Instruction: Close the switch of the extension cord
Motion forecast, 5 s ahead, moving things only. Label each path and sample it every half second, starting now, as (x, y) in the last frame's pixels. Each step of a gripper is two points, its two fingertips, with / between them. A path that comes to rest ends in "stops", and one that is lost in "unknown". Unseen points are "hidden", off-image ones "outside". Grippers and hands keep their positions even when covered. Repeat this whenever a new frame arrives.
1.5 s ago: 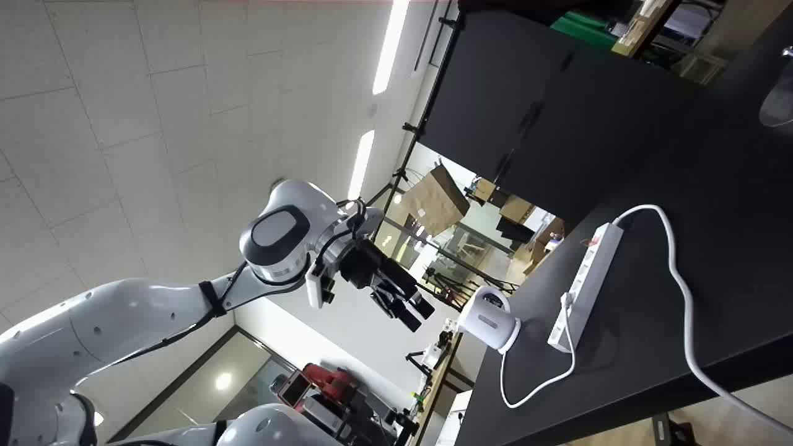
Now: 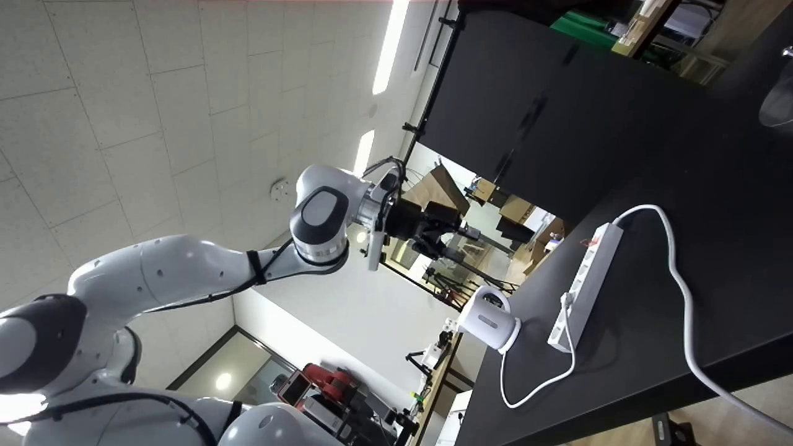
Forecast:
gripper: (477, 235)/(463, 258) (505, 205)/(490, 230) (505, 204)/(490, 229) (507, 191)/(493, 218) (519, 173)/(507, 194) (529, 182)/(524, 188) (557, 199)/(557, 200) (576, 202)/(576, 203) (577, 204)/(577, 205) (582, 222)/(582, 223) (592, 234)/(591, 234)

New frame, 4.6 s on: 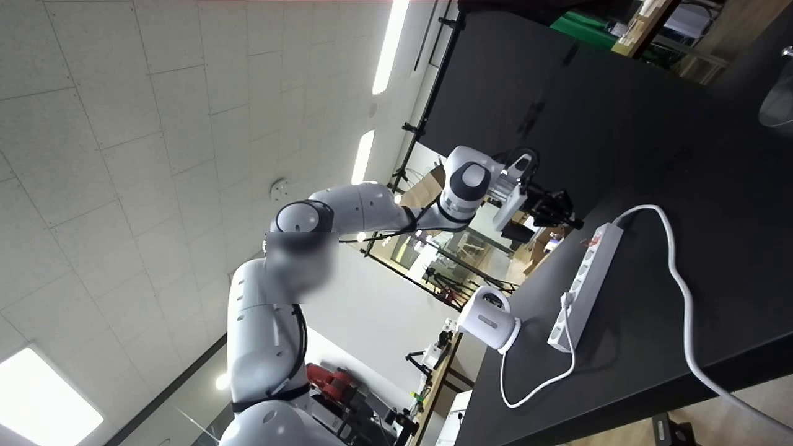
gripper: (583, 225)/(583, 225) (593, 236)/(593, 236) (597, 240)/(596, 240) (600, 237)/(600, 237) (604, 235)/(604, 235) (606, 234)/(606, 234) (610, 235)/(609, 235) (608, 234)/(608, 234) (590, 232)/(590, 232) (565, 215)/(559, 219) (558, 199)/(543, 217)

